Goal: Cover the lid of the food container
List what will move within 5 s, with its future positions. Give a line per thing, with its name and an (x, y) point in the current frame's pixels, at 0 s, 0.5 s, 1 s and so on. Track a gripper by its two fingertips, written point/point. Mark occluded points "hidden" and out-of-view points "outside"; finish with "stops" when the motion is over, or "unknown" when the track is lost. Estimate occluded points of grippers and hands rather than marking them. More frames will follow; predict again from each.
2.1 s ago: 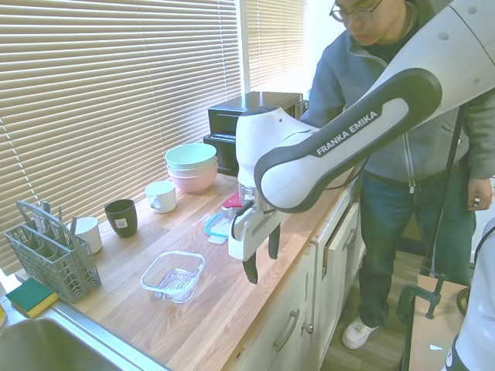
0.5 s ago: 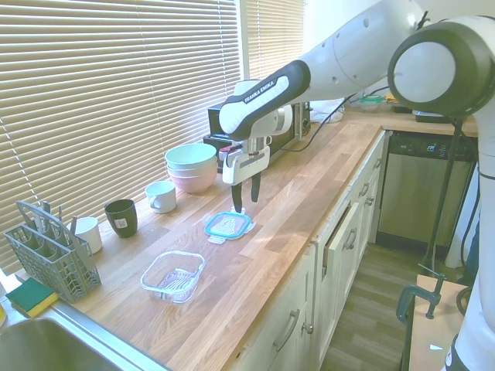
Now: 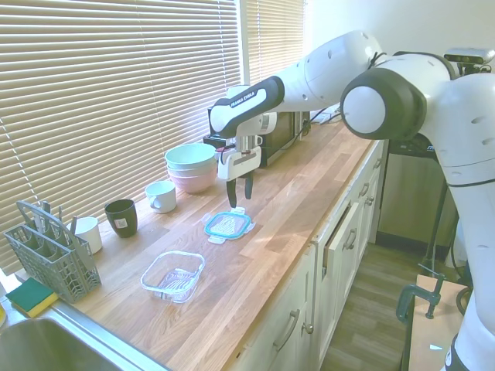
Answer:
clear lid with blue rim: (227, 225) (227, 225) (227, 225) (227, 226) (226, 227) (222, 227) (218, 228) (213, 228) (205, 227) (203, 219) (209, 215)
robot gripper: (234, 207)/(248, 199) (234, 206)/(250, 202) (233, 208)/(249, 206) (229, 210)/(244, 209) (224, 214)/(239, 213) (223, 217)/(236, 216) (225, 219)/(233, 218) (226, 221)/(230, 221) (217, 212)/(221, 210) (211, 198)/(215, 197) (210, 194)/(214, 192)

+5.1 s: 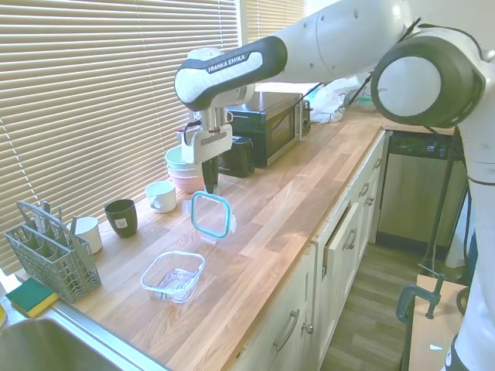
clear lid with blue rim: (210, 215) (208, 220) (204, 221) (209, 225) (210, 226) (207, 224) (203, 223) (194, 224) (188, 227) (183, 232) (181, 239)
robot gripper: (210, 193)/(214, 191) (207, 203)/(211, 200) (207, 201)/(210, 198) (211, 205)/(215, 201) (211, 206)/(215, 202) (208, 204)/(212, 201) (204, 203)/(208, 200) (194, 204)/(198, 201) (187, 208)/(191, 205) (181, 214)/(185, 210) (173, 228)/(178, 224)

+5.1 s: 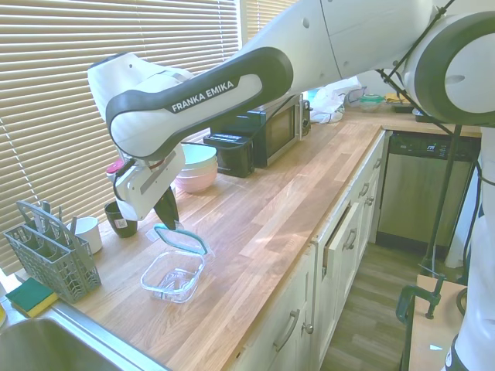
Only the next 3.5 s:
clear lid with blue rim: (180, 240) (178, 247) (177, 255) (175, 262) (177, 263) (175, 266) (172, 268) (170, 268)
robot gripper: (172, 230)/(177, 226) (166, 246)/(170, 242) (159, 263)/(163, 258) (153, 279)/(157, 274) (156, 285)/(160, 280) (155, 290)/(158, 285) (151, 297)/(157, 285) (146, 306)/(157, 284)

